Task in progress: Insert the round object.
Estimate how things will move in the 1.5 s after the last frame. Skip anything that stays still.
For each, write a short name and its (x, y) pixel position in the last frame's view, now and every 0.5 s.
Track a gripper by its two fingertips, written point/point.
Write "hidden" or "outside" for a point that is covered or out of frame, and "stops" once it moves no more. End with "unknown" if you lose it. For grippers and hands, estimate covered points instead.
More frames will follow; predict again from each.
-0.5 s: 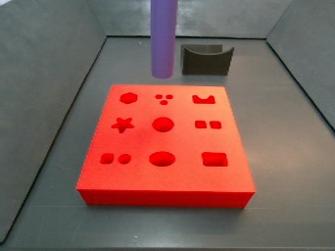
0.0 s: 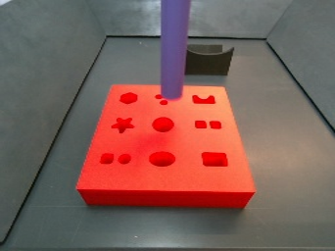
purple cylinder peg: (174, 36) (173, 62) (167, 74) (168, 84)
robot gripper: outside (159, 22)/(193, 23) (153, 38)/(186, 39) (155, 49)/(187, 52)

